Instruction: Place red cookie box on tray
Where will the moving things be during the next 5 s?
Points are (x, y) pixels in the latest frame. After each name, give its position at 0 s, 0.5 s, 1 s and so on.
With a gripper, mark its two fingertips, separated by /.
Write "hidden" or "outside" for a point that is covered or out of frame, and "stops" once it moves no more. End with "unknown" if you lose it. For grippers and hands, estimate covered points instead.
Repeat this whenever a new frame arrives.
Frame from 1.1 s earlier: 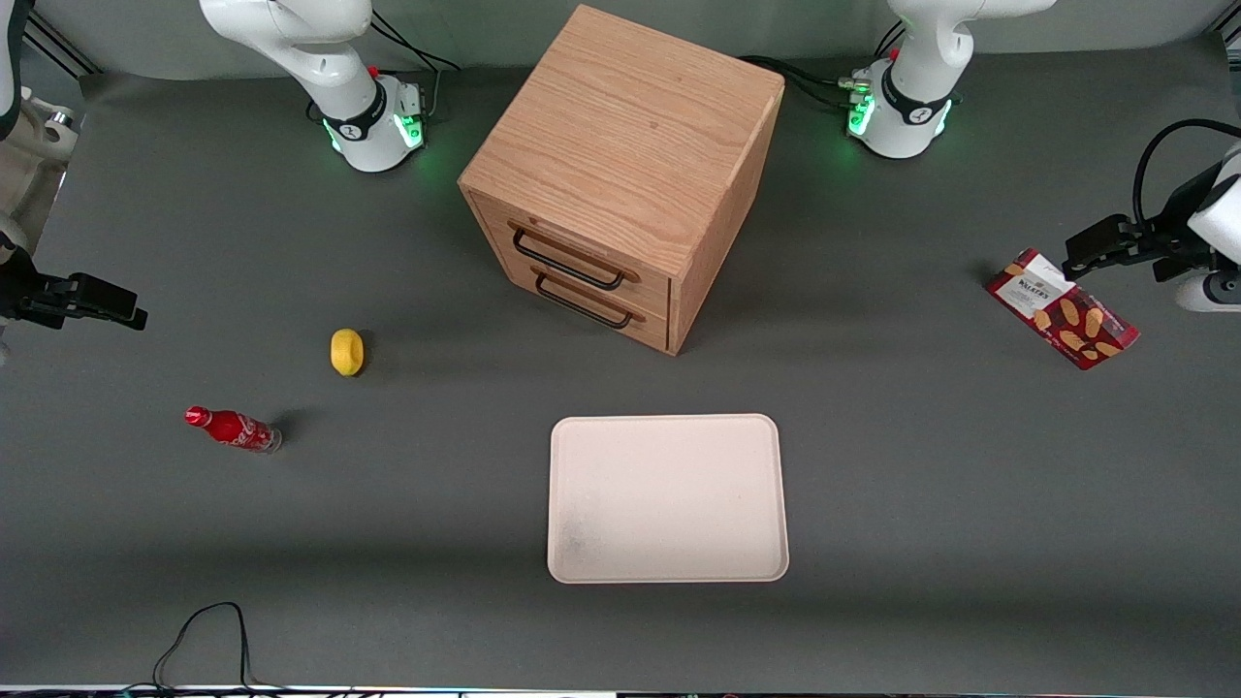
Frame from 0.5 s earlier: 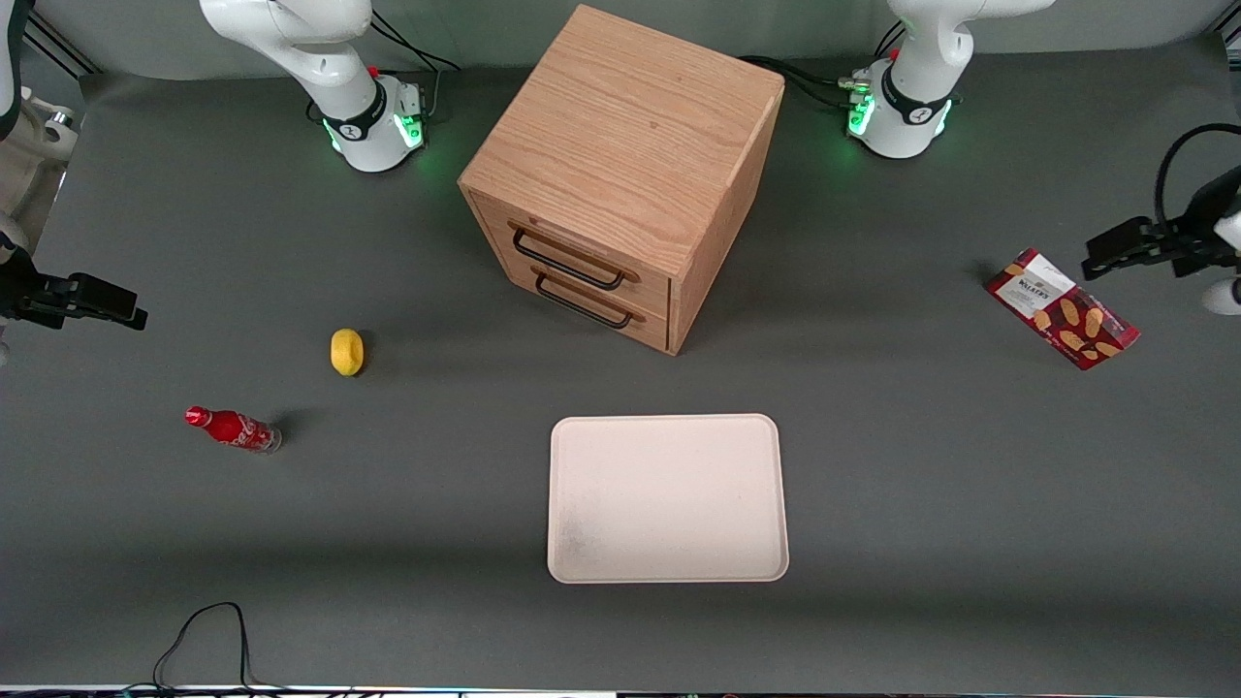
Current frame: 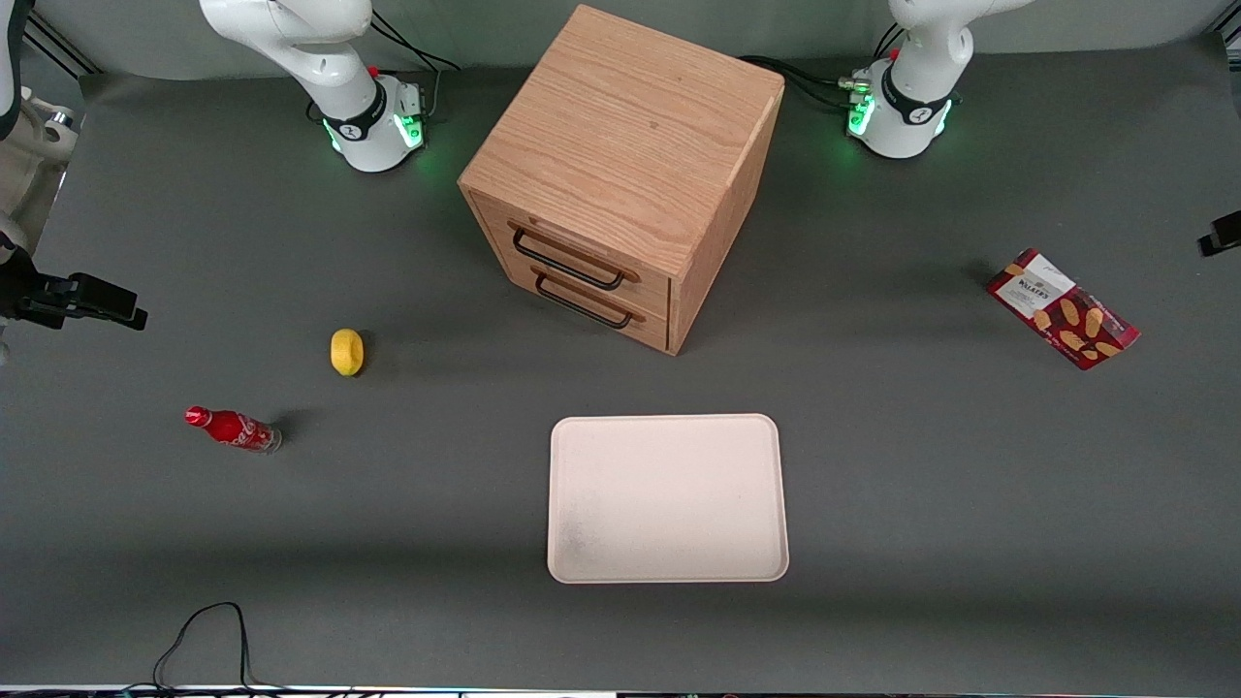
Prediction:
red cookie box: (1063, 310) (1063, 310) (1063, 310) (1063, 310) (1063, 310) (1063, 310) (1063, 310) (1068, 307) (1105, 301) (1166, 296) (1193, 298)
gripper: (1208, 246)/outside (1199, 195)/outside (1171, 206)/(1225, 170) (1132, 243)/(1171, 204) (1080, 286)/(1112, 252) (1063, 306)/(1093, 272) (1061, 305)/(1079, 285) (1069, 296)/(1069, 296) (1125, 277)/(1126, 276) outside (1227, 295)/(1228, 294)

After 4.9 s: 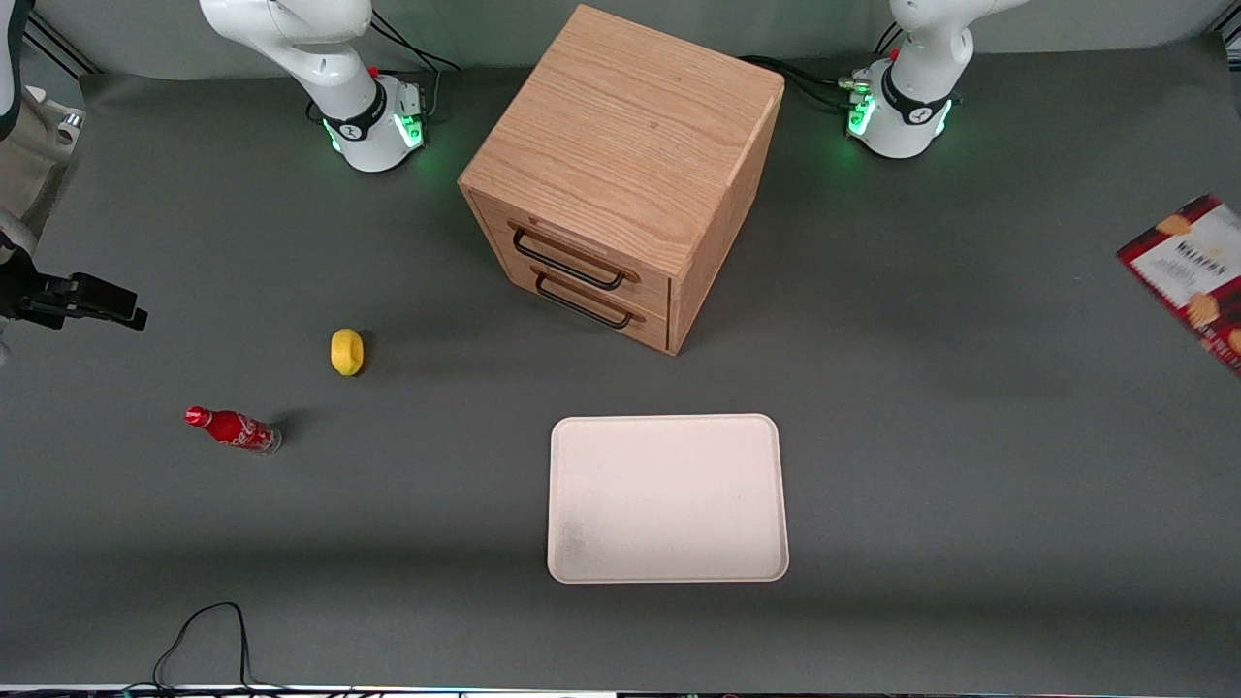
red cookie box: (1218, 291) (1050, 340) (882, 389) (803, 423) (770, 470) (760, 486) stops
gripper: outside (1076, 353)/(1078, 352) (886, 384)/(888, 384) (792, 399)/(793, 399) (770, 465)/(771, 465) (762, 478)/(763, 478) (753, 483)/(769, 482) (743, 481)/(803, 476) (789, 418)/(865, 410) (900, 357)/(983, 344) (1027, 327)/(1108, 315)

